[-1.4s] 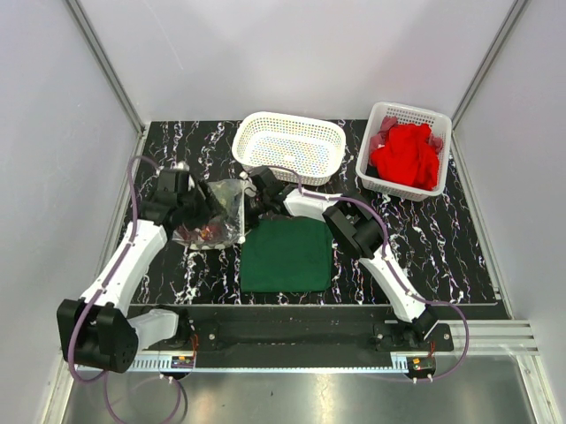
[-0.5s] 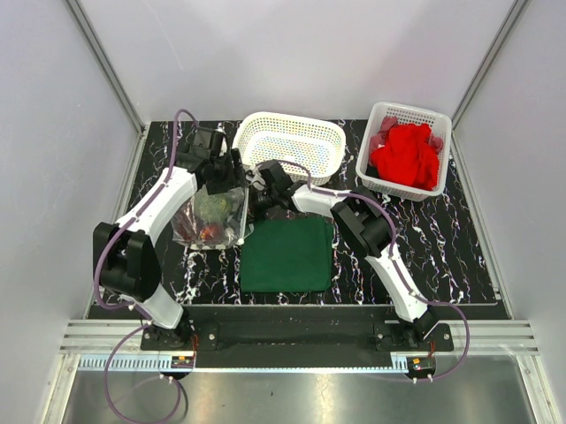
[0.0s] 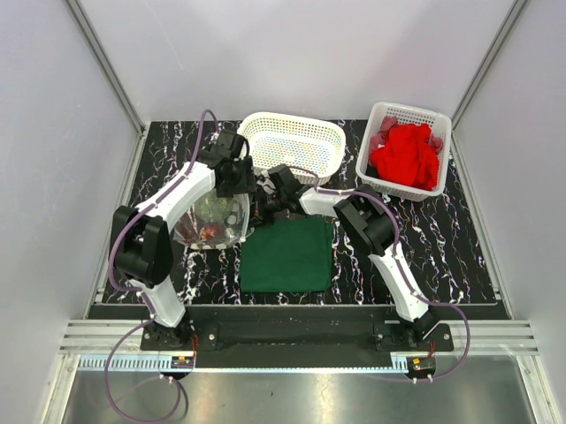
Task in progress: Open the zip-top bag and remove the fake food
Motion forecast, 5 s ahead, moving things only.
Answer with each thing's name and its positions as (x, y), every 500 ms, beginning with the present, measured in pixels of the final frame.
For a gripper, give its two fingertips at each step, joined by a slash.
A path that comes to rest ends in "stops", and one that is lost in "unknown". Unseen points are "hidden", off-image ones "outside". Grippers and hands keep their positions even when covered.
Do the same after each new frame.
clear dotted zip-top bag: (213, 217) (220, 213) (227, 209) (230, 207) (230, 208) (229, 210) (226, 214) (225, 211) (223, 213) (222, 212) (223, 204)
dark red fake apple: (210, 232) (216, 229) (223, 227) (228, 225) (232, 225) (239, 224) (247, 223) (245, 224) (245, 224) (245, 223) (243, 214)
purple fake grapes: (189, 225) (198, 223) (207, 222) (212, 221) (213, 222) (217, 226) (219, 232) (218, 231) (214, 232) (214, 232) (227, 228)
robot's left gripper: (233, 195)/(252, 192) (237, 191)/(237, 191) (224, 169)/(224, 169) (234, 178)/(234, 178) (233, 176)/(233, 176) (237, 177)/(237, 177) (240, 177)/(240, 177) (238, 175)/(238, 175) (235, 174)/(235, 174) (227, 174)/(227, 174) (193, 174)/(193, 174)
robot's right gripper: (239, 227)/(239, 227) (237, 221)/(237, 221) (236, 200)/(237, 200) (230, 170)/(233, 171) (239, 190)/(242, 191) (229, 179)/(232, 181) (221, 181)/(227, 184) (217, 187)/(219, 188) (210, 186)/(213, 187) (210, 189)/(210, 189) (214, 183)/(214, 183)

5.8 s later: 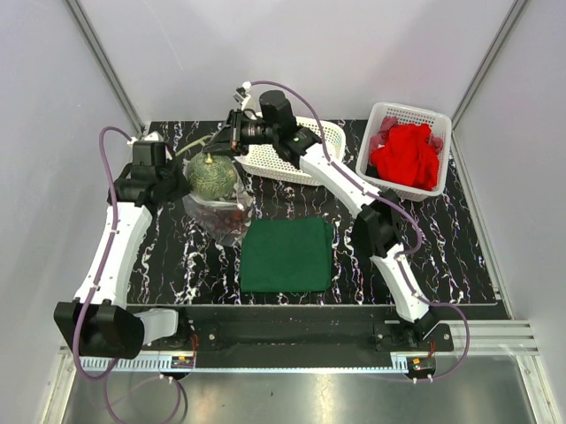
clear dotted zip-top bag: (218, 203) (216, 200) (216, 200) (218, 200) (224, 199) (228, 198) (230, 197) (232, 195) (228, 194) (222, 190) (216, 194)
green fake melon: (211, 177) (277, 134) (304, 144) (311, 154) stops
dark red fake apple: (235, 216) (237, 213) (238, 211) (239, 211) (240, 214) (242, 217) (242, 217) (238, 215) (232, 215) (222, 212) (216, 215)
purple fake grapes: (221, 222) (215, 220) (213, 219) (214, 219) (217, 216) (219, 213) (221, 210) (222, 205) (218, 203) (210, 198) (206, 202)
robot's left gripper: (190, 188)/(190, 188) (193, 185)/(193, 185) (201, 181)/(201, 181) (203, 180)/(203, 180) (208, 180)/(208, 180) (218, 176)/(218, 176) (223, 175)/(223, 175) (221, 164)/(221, 164) (218, 162)/(218, 162) (208, 159)/(208, 159) (212, 169)/(212, 169)
robot's right gripper: (205, 151)/(205, 151) (267, 108)/(267, 108) (305, 120)/(305, 120) (306, 132)/(314, 137) (325, 134)/(346, 142) (259, 167)/(267, 166) (253, 176)/(256, 175) (241, 198)/(250, 196) (239, 204)/(245, 203) (225, 202)/(228, 202) (222, 211)/(232, 211)

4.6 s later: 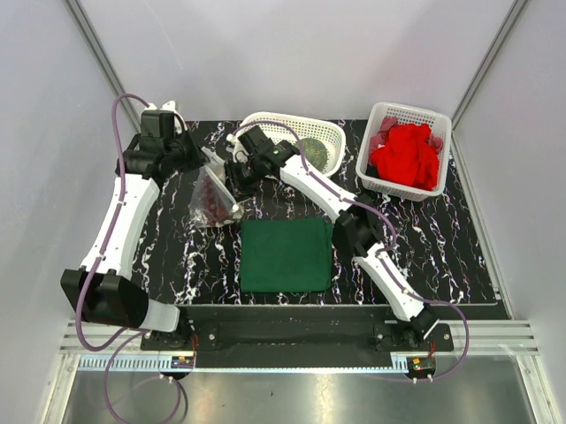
clear dotted zip-top bag: (218, 190) (216, 195) (215, 200) (213, 205) (213, 205) (212, 205) (213, 206) (215, 208) stops
dark red fake apple: (218, 212) (216, 216) (214, 221) (212, 224) (213, 223) (214, 222) (217, 221) (221, 220) (216, 223) (212, 223) (210, 224)
purple fake grapes: (208, 198) (205, 203) (202, 208) (200, 213) (199, 214) (198, 216) (199, 217) (201, 219) (198, 219) stops
robot's left gripper: (208, 159)/(208, 159) (215, 172)/(215, 172) (221, 184)/(221, 184) (223, 185)/(223, 185) (223, 182)/(223, 182) (226, 182)/(226, 182) (228, 184)/(228, 184) (228, 184)/(228, 184) (229, 191)/(229, 191) stops
robot's right gripper: (223, 205)/(227, 205) (222, 212)/(232, 212) (219, 223)/(231, 223) (211, 220)/(228, 222) (217, 216)/(222, 217) (204, 213)/(212, 216) (203, 214)/(217, 216) (211, 211)/(228, 211) (224, 223)/(242, 223) (222, 220)/(234, 222) (214, 215)/(228, 220)

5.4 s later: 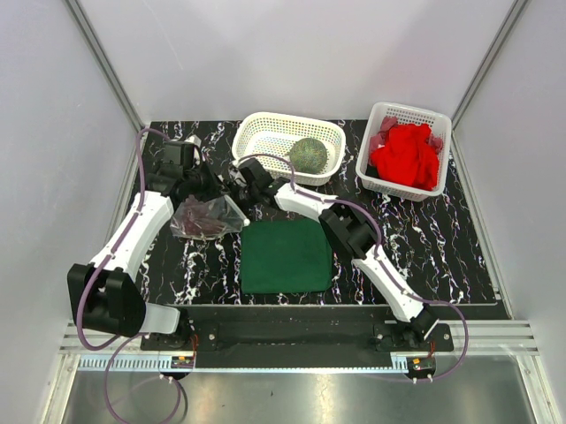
clear dotted zip-top bag: (209, 211) (205, 213) (209, 213) (212, 212) (213, 213) (212, 215) (210, 214) (210, 213) (214, 216) (216, 219) (217, 221)
dark red fake apple: (208, 224) (205, 227) (210, 228) (213, 229) (213, 230) (209, 232) (207, 231) (208, 229) (212, 232) (215, 236) (218, 240)
purple fake grapes: (191, 217) (187, 218) (192, 218) (198, 217) (199, 218) (196, 221) (194, 220) (194, 219) (196, 224) (198, 228) (200, 230)
robot's left gripper: (229, 190)/(229, 190) (221, 190)/(221, 190) (220, 189)/(220, 189) (232, 185)/(232, 185) (234, 186)/(234, 186) (237, 191)/(237, 191) (231, 191)/(231, 191) (234, 190)/(234, 190) (243, 189)/(243, 189) stops
robot's right gripper: (210, 219)/(223, 223) (228, 218)/(228, 218) (230, 210)/(230, 210) (220, 220)/(225, 222) (213, 223)/(228, 229) (208, 231)/(222, 237) (227, 235)/(227, 235) (217, 220)/(220, 221) (210, 222)/(224, 227) (211, 234)/(226, 238) (214, 239)/(225, 241)

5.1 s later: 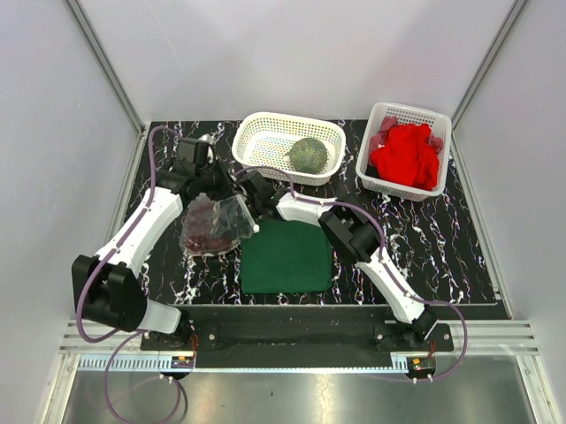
clear dotted zip-top bag: (218, 222) (224, 221) (237, 209) (229, 203) (221, 197) stops
green fake melon: (308, 155) (308, 155) (308, 155) (308, 155) (308, 155) (329, 155) stops
dark red fake apple: (218, 240) (227, 226) (236, 185) (251, 139) (278, 142) (276, 160) (275, 161) hidden hidden hidden hidden
purple fake grapes: (200, 231) (210, 228) (230, 223) (228, 224) (216, 214) (215, 215) (217, 215) (214, 210) (211, 208) (215, 211) (215, 212)
robot's left gripper: (241, 190)/(241, 190) (223, 190)/(223, 190) (211, 193)/(211, 193) (209, 179)/(209, 179) (198, 175)/(198, 175) (200, 169)/(200, 169) (207, 167)/(207, 167) (208, 161)/(208, 161) (212, 162)/(212, 162) (217, 171)/(217, 171) (215, 184)/(227, 180)
robot's right gripper: (214, 239)/(225, 241) (224, 223)/(236, 227) (233, 193)/(245, 198) (242, 133)/(251, 142) (270, 135)/(281, 143) (284, 148)/(302, 158) (234, 164)/(243, 164) (225, 193)/(228, 193) (218, 211)/(224, 211) (227, 198)/(236, 199) (220, 197)/(228, 199)

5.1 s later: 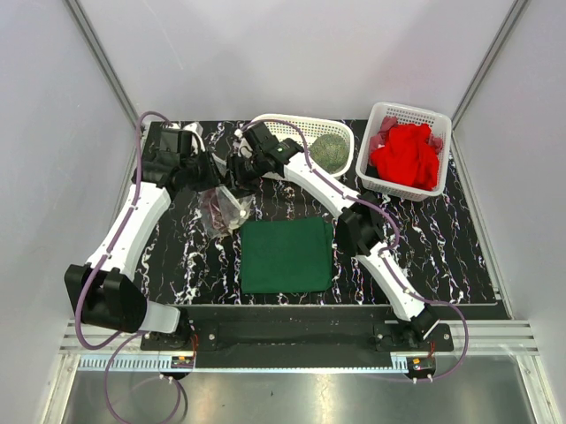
clear dotted zip-top bag: (225, 198) (227, 200) (227, 202) (226, 205) (232, 208) (233, 208) (232, 206) (230, 204) (225, 188) (231, 180) (230, 175)
purple fake grapes: (215, 212) (215, 215) (216, 217) (216, 217) (221, 218) (222, 218) (220, 218) (219, 217) (226, 185) (235, 173) (239, 168)
robot's left gripper: (219, 183)/(225, 181) (230, 185)/(230, 185) (225, 183)/(225, 183) (227, 181)/(227, 181) (230, 184)/(230, 184) (235, 183)/(235, 183) (238, 195)/(238, 195) (224, 192)/(224, 192) (211, 196)/(211, 196) (208, 194)/(208, 194) (234, 204)/(234, 204)
robot's right gripper: (220, 198)/(228, 200) (219, 196)/(221, 196) (232, 207)/(233, 207) (222, 214)/(223, 214) (229, 214)/(231, 214) (229, 218)/(238, 220) (224, 224)/(236, 226) (227, 218)/(227, 218) (218, 191)/(218, 191) (232, 181)/(232, 181) (227, 178)/(227, 178)

